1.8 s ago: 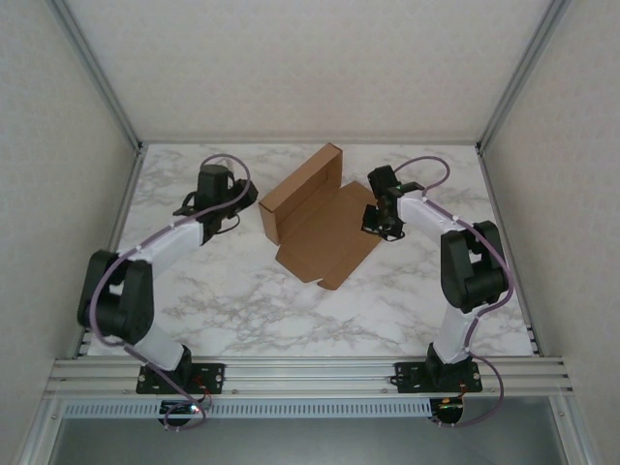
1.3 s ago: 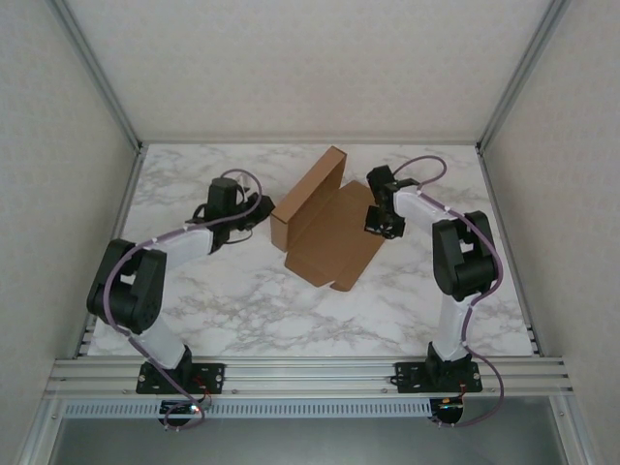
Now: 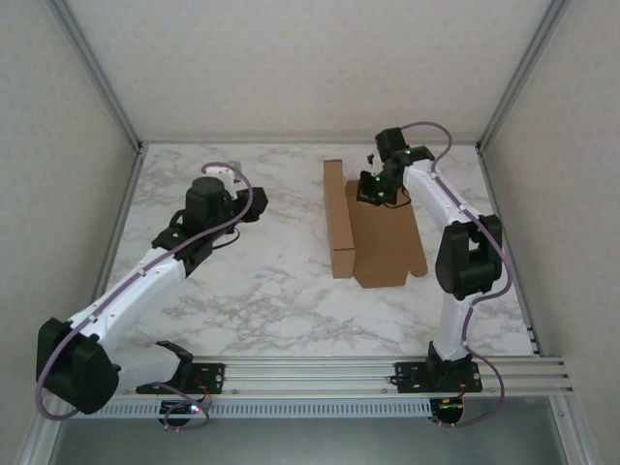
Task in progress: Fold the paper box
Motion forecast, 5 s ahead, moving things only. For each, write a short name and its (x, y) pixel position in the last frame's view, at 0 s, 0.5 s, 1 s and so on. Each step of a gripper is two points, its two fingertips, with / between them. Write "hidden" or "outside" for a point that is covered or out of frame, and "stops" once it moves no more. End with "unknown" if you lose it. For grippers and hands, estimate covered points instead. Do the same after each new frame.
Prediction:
brown cardboard box: (370, 227) (362, 227) (353, 228) (352, 228) (350, 227) (342, 224) (342, 213) (334, 214) (334, 214) (334, 212) (333, 208)
robot's left gripper: (255, 193)/(263, 191) (237, 198)/(245, 196) (220, 195)/(229, 193) (223, 197)/(233, 194) (224, 197)/(234, 195) (224, 197)/(234, 195) (210, 199)/(221, 196) (207, 197)/(225, 191) (215, 172)/(240, 167) (247, 160)/(267, 159) (243, 172)/(263, 168)
robot's right gripper: (361, 201)/(361, 201) (296, 195)/(296, 195) (281, 230)/(288, 227) (310, 188)/(333, 185) (307, 202)/(328, 199) (290, 208)/(303, 205) (286, 250)/(295, 242) (315, 272)/(326, 255) (303, 230)/(332, 208) (349, 215)/(365, 210) (363, 264)/(363, 264)

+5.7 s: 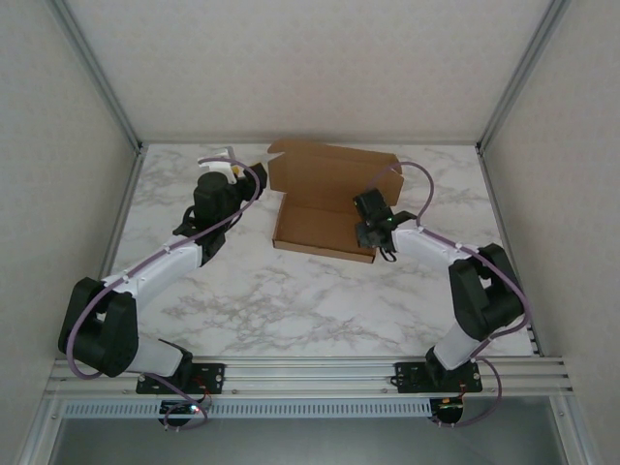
brown cardboard box: (331, 201) (326, 204) (321, 206) (315, 209) (315, 209) (315, 209) (315, 208) (316, 207) (313, 205) stops
robot's left gripper: (237, 168)/(257, 164) (235, 168)/(256, 163) (227, 163)/(248, 158) (201, 170)/(224, 165) (198, 160)/(228, 159) (214, 179)/(238, 191) (234, 174)/(251, 186) (248, 178)/(257, 185) (258, 182)/(259, 183) stops
robot's right gripper: (366, 234)/(381, 232) (373, 239)/(387, 239) (368, 238)/(372, 238) (353, 244)/(377, 243) (357, 185)/(393, 176) (376, 184)/(407, 165) (375, 178)/(397, 161) (361, 184)/(376, 171) (367, 181)/(377, 173) (368, 181)/(375, 176) (364, 185)/(365, 184)

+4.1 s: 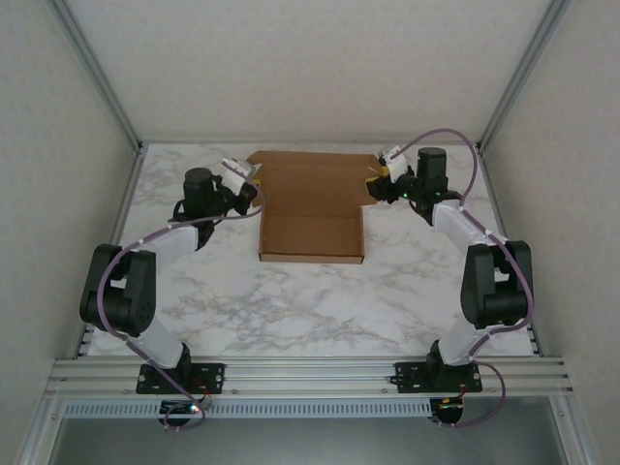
robot's left gripper: (257, 181)/(258, 182) (256, 181)/(256, 181) (256, 181)/(256, 181) (256, 184)/(257, 184) (252, 176)/(258, 176) (254, 182)/(262, 180) (242, 188)/(258, 189) (234, 184)/(248, 188) (248, 182)/(248, 182) (248, 181)/(254, 183) (249, 176)/(250, 176)
robot's right gripper: (367, 181)/(377, 173) (368, 182)/(374, 176) (364, 184)/(364, 184) (361, 181)/(362, 180) (359, 175)/(359, 175) (359, 175)/(359, 175) (360, 168)/(361, 168) (356, 172)/(357, 172) (357, 173)/(358, 173) (357, 177)/(357, 177) (354, 180)/(354, 180)

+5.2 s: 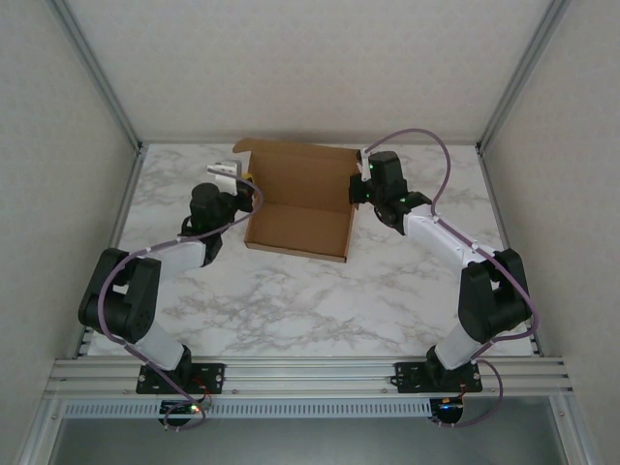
brown cardboard box: (301, 199) (307, 205) (307, 214) (307, 223) (308, 231) (304, 236) stops
robot's left gripper: (250, 176)/(250, 176) (258, 190)/(258, 190) (257, 203)/(257, 203) (255, 216)/(256, 216) (257, 229)/(258, 229) (256, 242)/(256, 242) (252, 243)/(252, 243) (254, 240)/(255, 240) (257, 240)/(258, 240) (260, 236)/(275, 237) (258, 246)/(274, 247)
robot's right gripper: (355, 180)/(355, 180) (360, 181)/(360, 181) (357, 190)/(358, 190) (356, 195)/(356, 195) (356, 202)/(357, 202) (352, 220)/(357, 220) (356, 226)/(371, 227) (369, 187)/(373, 186) (320, 193)/(320, 193) (323, 204)/(323, 204) (323, 203)/(323, 203)

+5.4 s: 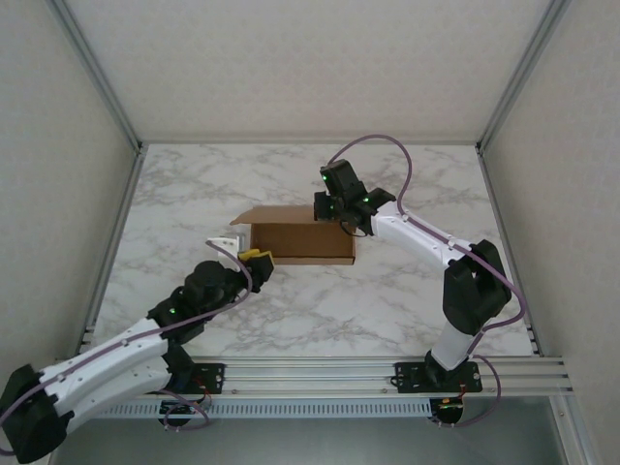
robot's left gripper: (258, 250)/(270, 252) (254, 225)/(265, 226) (208, 218)/(227, 212) (206, 224)/(225, 216) (204, 222)/(222, 214) (200, 218)/(217, 210) (201, 207)/(223, 208) (232, 203)/(248, 213) (243, 210)/(243, 211) stops
robot's right gripper: (323, 203)/(323, 203) (330, 230)/(330, 230) (327, 219)/(347, 217) (324, 260)/(340, 236) (314, 270)/(316, 245) (308, 220)/(308, 220) (316, 205)/(316, 205) (318, 209)/(318, 209) (317, 204)/(317, 202) (353, 192)/(362, 176) (361, 196)/(370, 182)

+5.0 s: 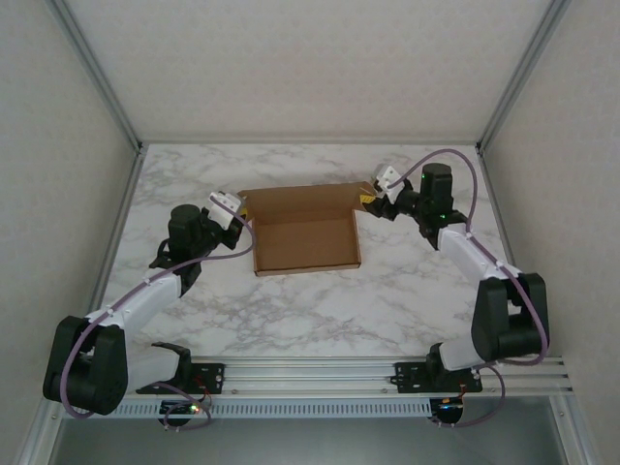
brown cardboard box: (305, 228) (305, 229) (305, 230) (309, 225) (314, 221) (318, 216) (319, 224) (320, 233) (321, 244) stops
robot's left gripper: (243, 209)/(243, 209) (243, 211)/(244, 211) (243, 209)/(244, 210) (241, 203)/(241, 203) (257, 202)/(257, 202) (262, 203)/(262, 203) (266, 206)/(266, 206) (267, 222)/(267, 222) (266, 231)/(266, 231) stops
robot's right gripper: (362, 196)/(371, 182) (359, 203)/(363, 196) (363, 204)/(363, 204) (352, 201)/(352, 201) (366, 191)/(366, 191) (365, 191)/(365, 191) (365, 198)/(365, 198) (369, 213)/(369, 213) (371, 227)/(374, 227) (374, 232)/(388, 234) (388, 216)/(399, 217)

